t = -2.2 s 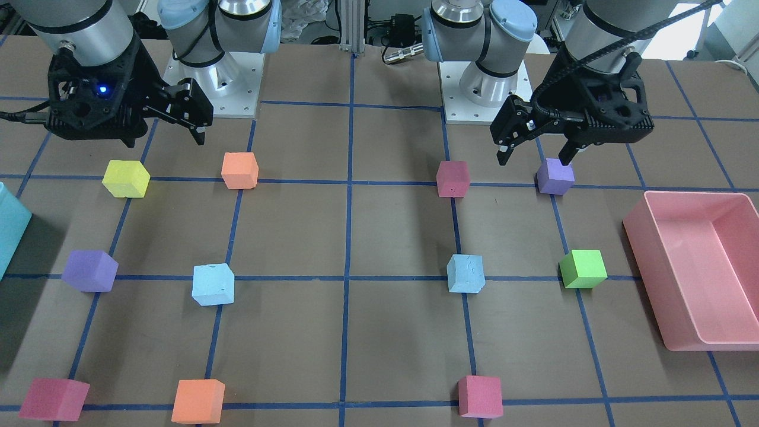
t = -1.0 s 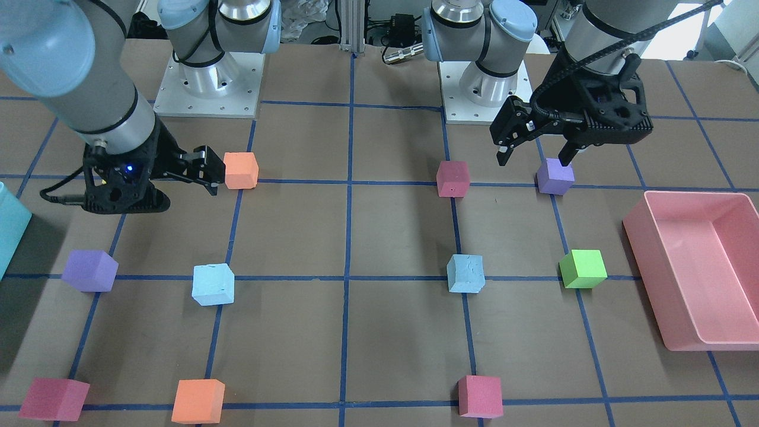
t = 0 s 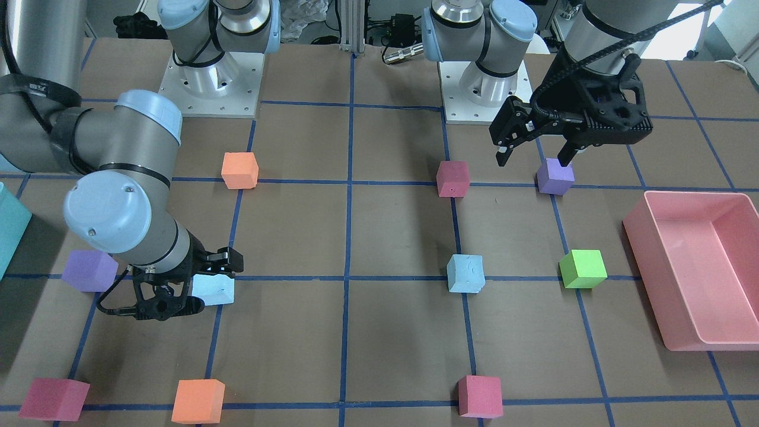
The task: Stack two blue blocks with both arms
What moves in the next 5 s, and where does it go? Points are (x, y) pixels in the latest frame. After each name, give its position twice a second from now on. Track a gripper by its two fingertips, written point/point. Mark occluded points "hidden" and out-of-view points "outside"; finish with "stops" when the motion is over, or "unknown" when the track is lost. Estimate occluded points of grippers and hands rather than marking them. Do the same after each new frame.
light blue block: (213, 285) (213, 285) (215, 285) (219, 286) (222, 300) (240, 323) (284, 354) (316, 373) (331, 375) (339, 376) (339, 376)
robot's left gripper: (557, 163)/(501, 163) (557, 163)/(501, 163) (557, 164)/(500, 164) (556, 163)/(500, 163) (556, 163)/(500, 163) (556, 164)/(500, 163) (557, 163)/(501, 163) (557, 162)/(500, 162) (555, 158)/(499, 157) (555, 170)/(500, 170) (538, 218)/(487, 219)
robot's right gripper: (232, 273)/(181, 278) (239, 270)/(192, 278) (242, 275)/(197, 284) (240, 278)/(202, 285) (231, 289)/(203, 293) (258, 317)/(226, 319) (314, 355)/(282, 356) (332, 366)/(302, 367) (351, 371)/(322, 373) (357, 368)/(325, 371) (359, 362)/(309, 366)

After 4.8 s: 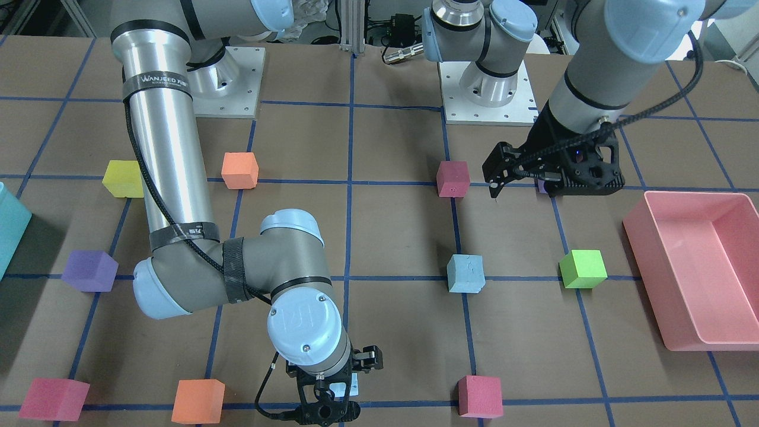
light blue block: (465, 273) (465, 273) (464, 273) (462, 274) (460, 279) (454, 310) (397, 351) (368, 362) (342, 372) stops
robot's left gripper: (546, 194)/(494, 195) (523, 251)/(476, 252) (497, 275)/(454, 276) (485, 271)/(445, 271) (477, 271)/(448, 272) (470, 299)/(444, 301) (414, 343)/(384, 344) (372, 365)/(343, 367) (361, 368)/(333, 370) (358, 366)/(330, 370) (353, 365)/(326, 368)
robot's right gripper: (364, 367)/(316, 371) (326, 337)/(271, 339) (245, 289)/(184, 294) (210, 189)/(146, 194) (209, 158)/(146, 162) (207, 153)/(144, 157) (208, 149)/(147, 152) stops

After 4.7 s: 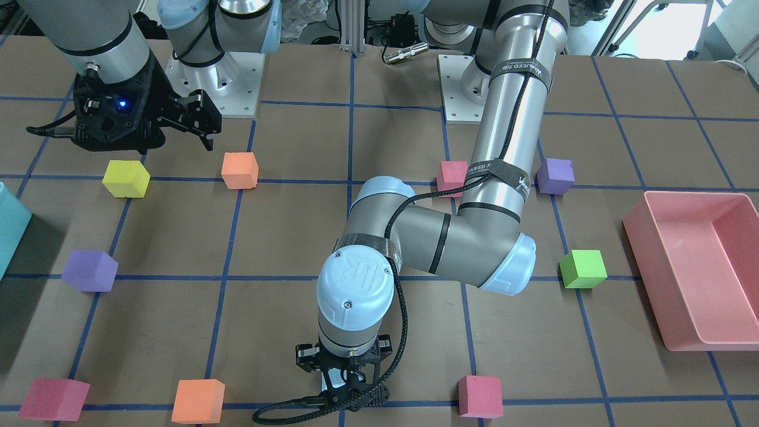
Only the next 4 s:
robot's left gripper: (357, 366)/(329, 369) (352, 365)/(325, 368) (363, 362)/(313, 368) (377, 346)/(322, 352) (473, 295)/(412, 294) (537, 177)/(477, 175) (540, 148)/(482, 146) (547, 160)/(488, 158) (552, 157)/(493, 155)

